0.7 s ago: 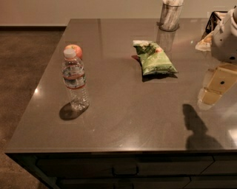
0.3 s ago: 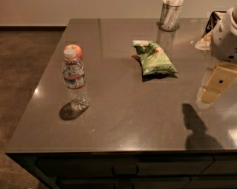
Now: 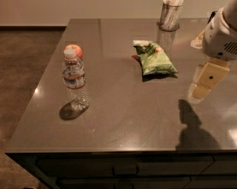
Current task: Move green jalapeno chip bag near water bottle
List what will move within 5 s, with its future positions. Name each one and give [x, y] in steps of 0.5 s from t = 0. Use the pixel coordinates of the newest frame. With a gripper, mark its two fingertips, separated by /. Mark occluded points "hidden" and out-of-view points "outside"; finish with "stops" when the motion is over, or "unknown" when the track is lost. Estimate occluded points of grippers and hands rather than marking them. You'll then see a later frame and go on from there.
green jalapeno chip bag: [154, 59] [154, 59] [154, 59] [154, 59] [154, 59] [154, 59] [154, 59] [154, 59] [153, 60] [151, 62] [148, 69]
robot gripper with tan fingers: [193, 101]/[191, 44] [177, 93]/[186, 44] [165, 87]/[178, 44] [155, 81]/[170, 44] [145, 75]/[162, 45] [149, 70]/[163, 45] [148, 69]/[161, 46] [147, 70]/[158, 49] [149, 68]/[156, 55] [152, 67]/[155, 61] [154, 74]/[156, 69]

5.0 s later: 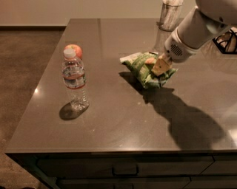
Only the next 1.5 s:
green jalapeno chip bag: [148, 69] [141, 82] [130, 90] [120, 92]
robot gripper with tan fingers: [154, 74]/[156, 69] [148, 86]/[150, 81] [138, 95]/[141, 89] [128, 96]/[131, 90]

